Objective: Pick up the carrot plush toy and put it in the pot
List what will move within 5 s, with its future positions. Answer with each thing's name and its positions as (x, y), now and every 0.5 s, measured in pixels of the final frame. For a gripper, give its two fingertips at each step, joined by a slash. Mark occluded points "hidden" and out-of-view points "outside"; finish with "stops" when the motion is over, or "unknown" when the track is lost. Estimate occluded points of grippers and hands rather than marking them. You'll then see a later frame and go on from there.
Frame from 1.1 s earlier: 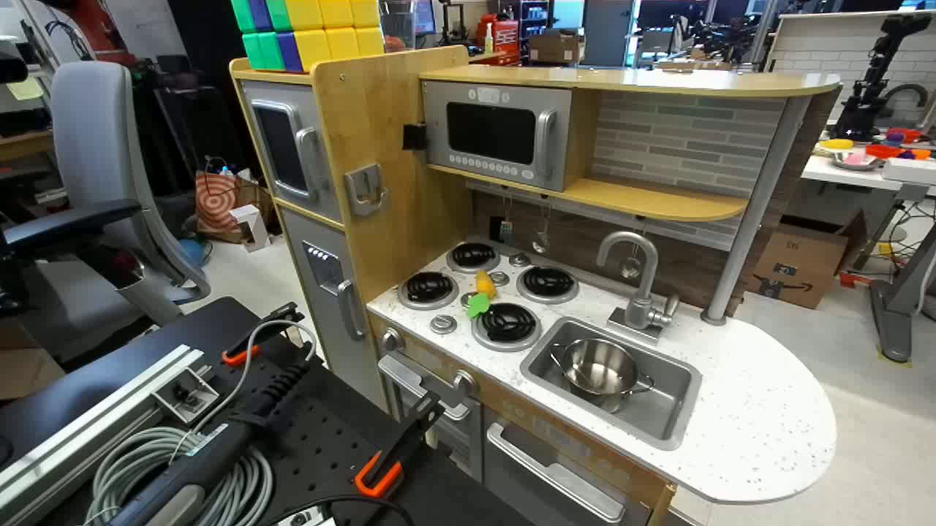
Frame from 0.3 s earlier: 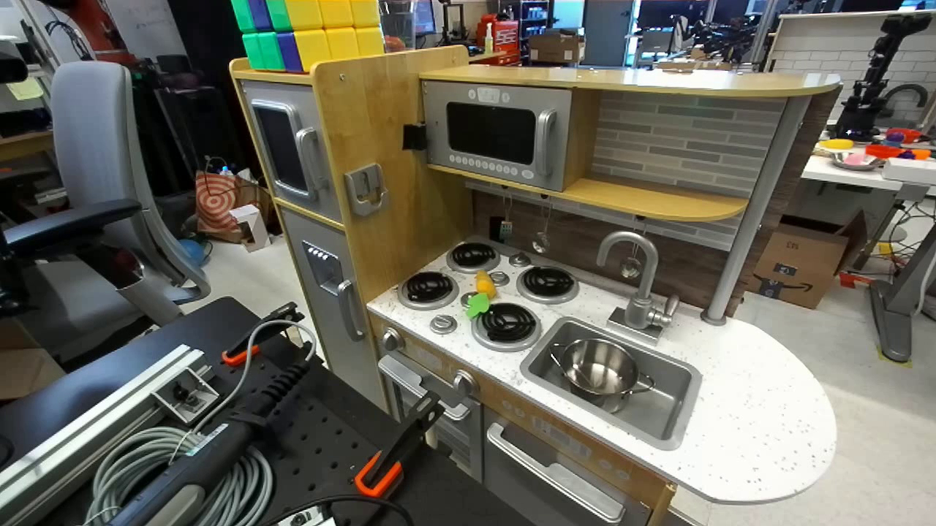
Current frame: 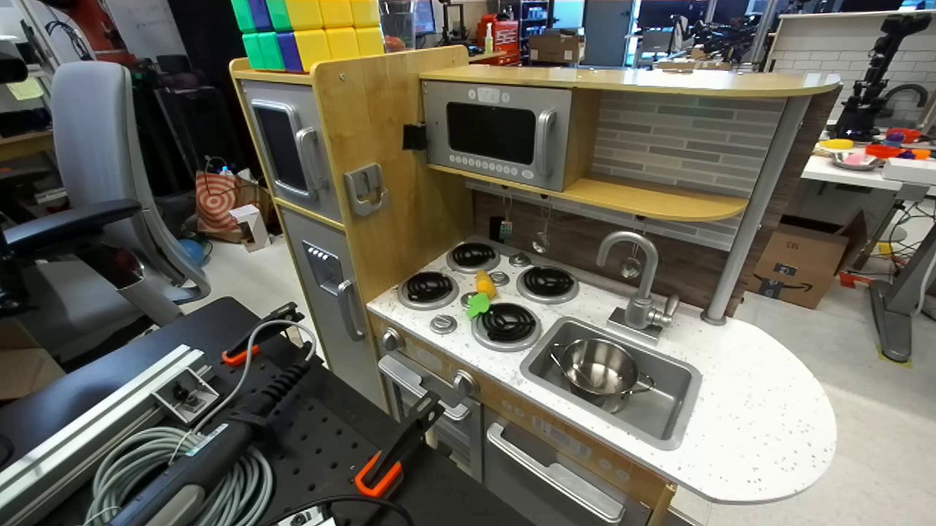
carrot plush toy: (483, 294) (483, 294) (483, 294) (483, 294) (483, 294) (483, 294) (483, 294) (483, 294) (483, 294) (491, 288) (524, 312)
gripper: outside (487, 110)/(421, 104) (499, 214)/(447, 208) (513, 247)/(466, 240) (510, 248)/(464, 241) (519, 291)/(471, 293) (519, 280)/(477, 293) (507, 292)/(469, 301) (498, 293)/(479, 295) (500, 283)/(494, 283) (552, 305)/(545, 304)

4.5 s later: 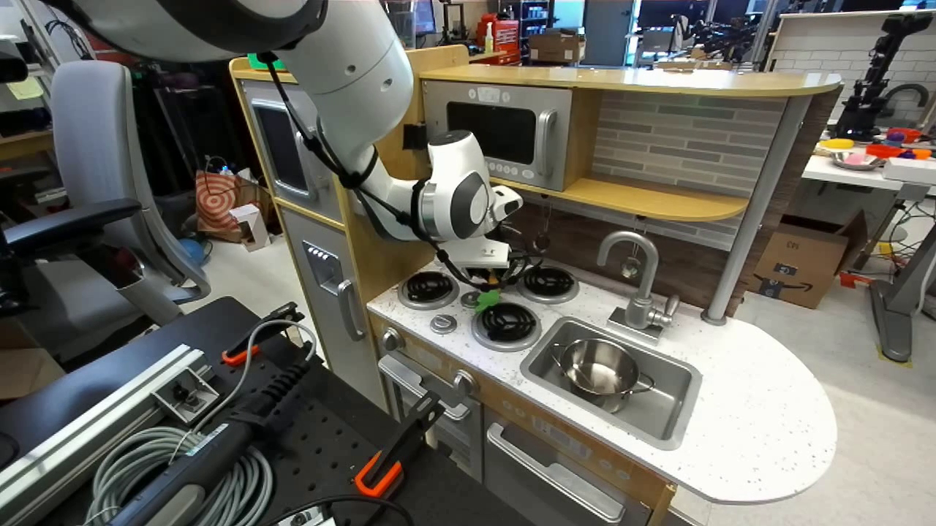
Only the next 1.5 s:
carrot plush toy: (491, 288) (526, 313) (561, 339) (594, 362)
gripper: (501, 284)/(496, 284) (557, 305)/(550, 304) (604, 336)/(597, 333) (611, 366)/(602, 362)

